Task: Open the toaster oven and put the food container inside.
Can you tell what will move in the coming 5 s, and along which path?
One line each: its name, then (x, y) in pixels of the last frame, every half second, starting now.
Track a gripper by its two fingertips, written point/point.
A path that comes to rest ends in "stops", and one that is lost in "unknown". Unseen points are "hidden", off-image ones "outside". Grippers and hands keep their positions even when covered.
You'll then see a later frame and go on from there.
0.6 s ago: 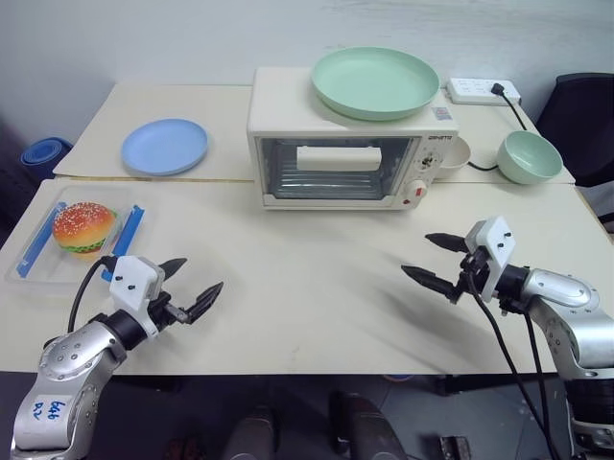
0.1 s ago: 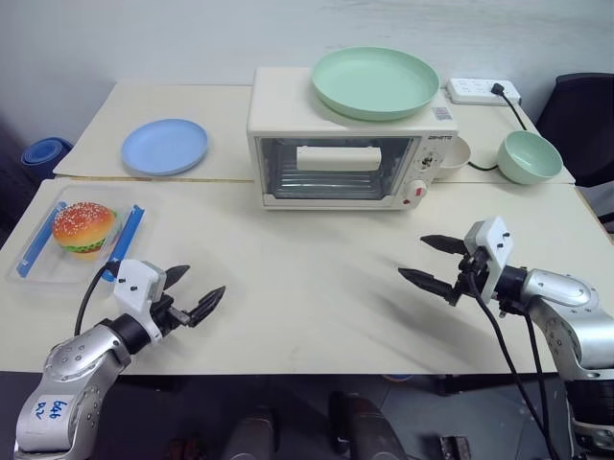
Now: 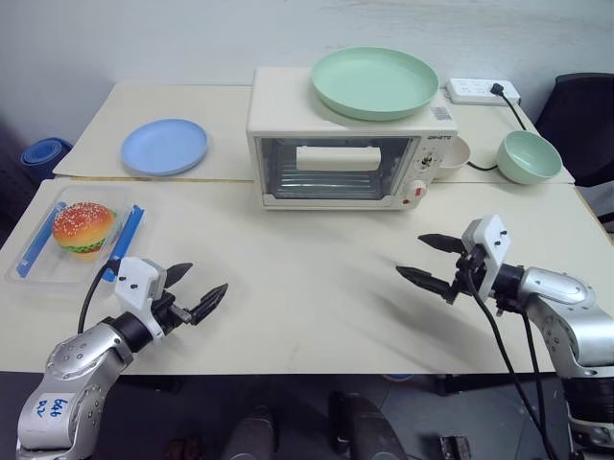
glass toaster oven door with white handle: (333, 171) (331, 173) (329, 176) (325, 187) (324, 195) (324, 211) (317, 233) (318, 235) stops
clear food container with blue clips: (79, 240) (72, 241) (66, 243) (60, 247) (58, 248) (60, 247) (59, 247) (59, 246) (59, 246) (59, 245) (71, 230)
toy hamburger: (85, 229) (79, 230) (73, 232) (67, 235) (65, 236) (68, 235) (66, 237) (66, 236) (66, 235) (67, 234) (83, 221)
left gripper: (193, 264)/(228, 283) (209, 229)/(244, 254) (226, 195)/(261, 225) (236, 173)/(263, 197) (259, 173)/(269, 184) (265, 196)/(269, 202) (242, 242)/(246, 248) (167, 254)/(171, 260) (92, 266)/(96, 272) (52, 272)/(57, 277) (50, 259)/(55, 263)
right gripper: (417, 237)/(395, 266) (397, 205)/(374, 236) (377, 173)/(353, 205) (369, 184)/(346, 216) (370, 198)/(347, 229) (398, 220)/(378, 253) (409, 233)/(394, 272) (384, 227)/(373, 267) (359, 220)/(352, 261) (348, 216)/(343, 257) (360, 213)/(352, 254)

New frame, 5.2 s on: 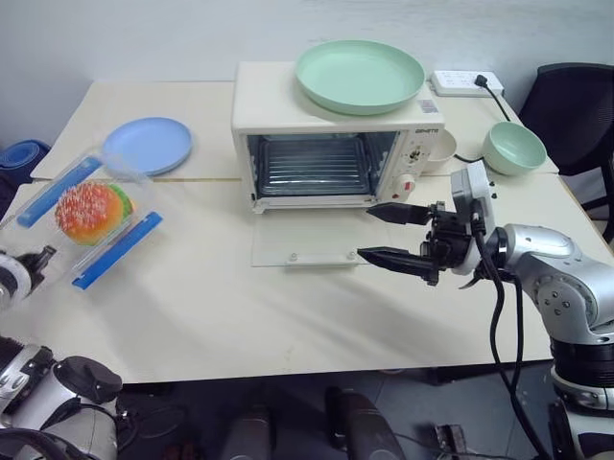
glass toaster oven door with white handle: (319, 238) (319, 238) (319, 238) (319, 238) (323, 238) (322, 239) (319, 240) (324, 239) (319, 239) (319, 239) (320, 225)
clear food container with blue clips: (79, 220) (225, 220) (298, 222) (306, 224) (310, 224) (318, 199) (318, 172) (322, 172) (317, 162) stops
toy hamburger: (93, 213) (234, 220) (305, 225) (314, 226) (319, 226) (329, 202) (328, 168) (332, 167) (324, 155) stops
left gripper: (50, 248)/(55, 252) (181, 220)/(184, 224) (251, 204)/(254, 208) (235, 196)/(243, 201) (226, 234)/(233, 239) (249, 224)/(253, 229) (270, 196)/(273, 201) (282, 201)/(285, 205) (284, 163)/(288, 167) (220, 186)/(230, 215) (181, 197)/(195, 240)
right gripper: (366, 210)/(357, 251) (390, 220)/(375, 257) (413, 223)/(391, 256) (398, 230)/(382, 258) (353, 257)/(348, 269) (337, 239)/(335, 243) (344, 195)/(342, 199) (342, 195)/(341, 198) (339, 175)/(338, 179) (359, 237)/(358, 241) (373, 247)/(371, 251)

